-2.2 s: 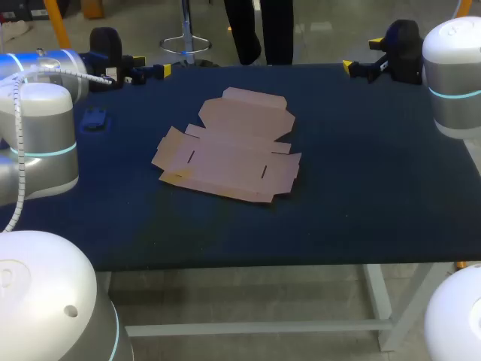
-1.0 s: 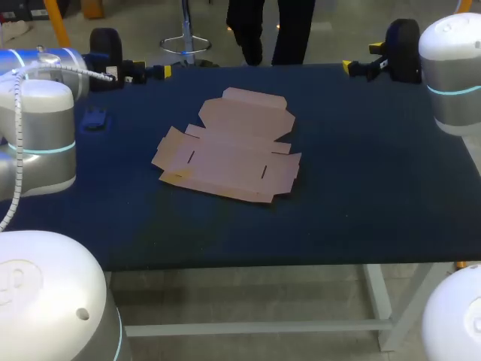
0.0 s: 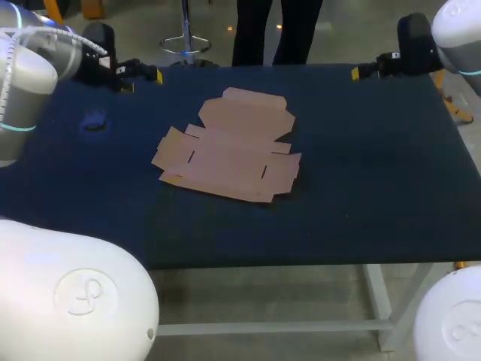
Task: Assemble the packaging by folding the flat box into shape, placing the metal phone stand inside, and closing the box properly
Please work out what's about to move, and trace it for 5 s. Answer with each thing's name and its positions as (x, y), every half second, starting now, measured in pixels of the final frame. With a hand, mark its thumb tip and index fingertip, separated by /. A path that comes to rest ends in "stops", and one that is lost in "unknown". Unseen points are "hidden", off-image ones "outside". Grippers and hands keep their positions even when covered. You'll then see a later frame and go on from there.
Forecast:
robot's left gripper: (142, 81) (140, 82) (140, 81) (142, 81) (140, 93) (140, 100) (141, 103) (139, 114) (140, 118) (138, 121) (134, 122)
robot's right gripper: (372, 74) (380, 74) (380, 72) (379, 78) (380, 93) (380, 101) (372, 106) (355, 133) (332, 150) (316, 158) (300, 160)

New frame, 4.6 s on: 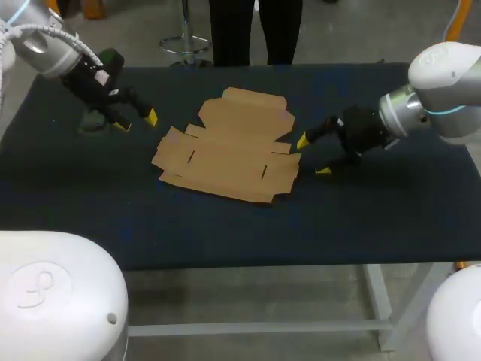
flat brown cardboard box: (229, 149) (229, 149) (229, 153) (230, 157) (232, 165) (232, 165) (234, 165) (235, 171) (236, 174) stops
dark metal phone stand: (95, 119) (95, 119) (95, 119) (95, 119) (95, 119) (92, 104) (92, 104) (92, 104) (92, 104) hidden hidden
human hand: outside outside outside outside (104, 114)/(81, 117) (104, 101)/(82, 102) outside outside outside outside outside
robot's left gripper: (137, 121) (133, 122) (131, 124) (134, 125) (137, 126) (139, 127) (139, 127) (141, 129) (142, 131) (142, 133) (142, 136)
robot's right gripper: (312, 158) (297, 160) (291, 163) (296, 168) (301, 172) (298, 177) (303, 181) (307, 185) (309, 185) (311, 188) (322, 175)

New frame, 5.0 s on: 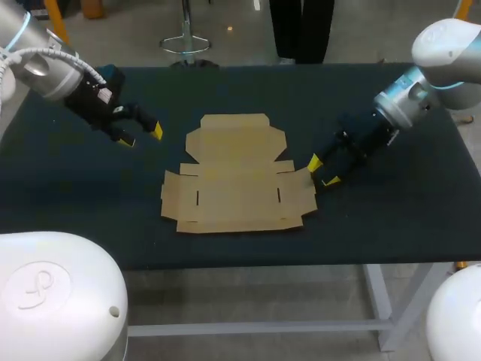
robot's left gripper: (142, 136) (136, 148) (136, 146) (134, 150) (138, 150) (147, 151) (157, 154) (163, 158) (168, 163) (170, 166) (174, 169)
robot's right gripper: (322, 175) (342, 141) (343, 128) (337, 138) (335, 141) (325, 146) (316, 152) (311, 157) (306, 158) (303, 162) (301, 165)

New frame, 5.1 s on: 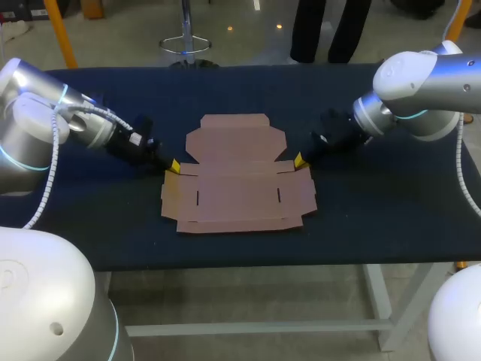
robot's left gripper: (175, 169) (177, 168) (178, 169) (179, 169) (181, 167) (186, 164) (191, 165) (194, 165) (196, 163) (200, 165) (205, 168)
robot's right gripper: (301, 164) (299, 163) (297, 163) (295, 163) (293, 161) (291, 160) (288, 158) (285, 158) (282, 159) (278, 160) (273, 165)

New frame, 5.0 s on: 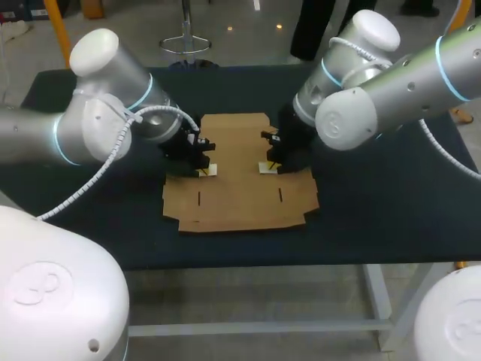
robot's left gripper: (205, 168) (203, 167) (192, 157) (177, 152) (166, 163) (159, 188) (153, 211) (158, 227) (163, 230) stops
robot's right gripper: (273, 165) (272, 165) (290, 156) (306, 148) (326, 153) (342, 179) (352, 204) (346, 214) (335, 222) (320, 225) (312, 225)

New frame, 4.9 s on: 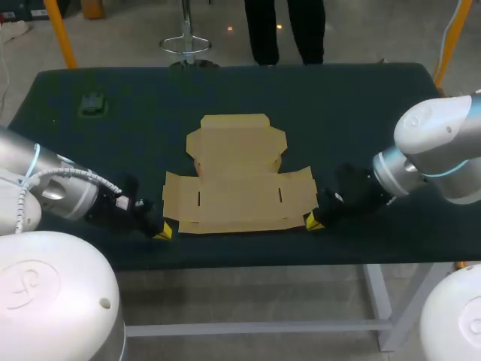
robot's left gripper: (164, 233) (163, 233) (165, 236) (172, 235) (179, 231) (179, 227) (181, 226) (179, 226) (183, 224) (190, 222) (196, 223)
robot's right gripper: (313, 225) (308, 224) (306, 223) (305, 223) (303, 222) (303, 222) (301, 218) (304, 218) (298, 215) (296, 215) (288, 217)

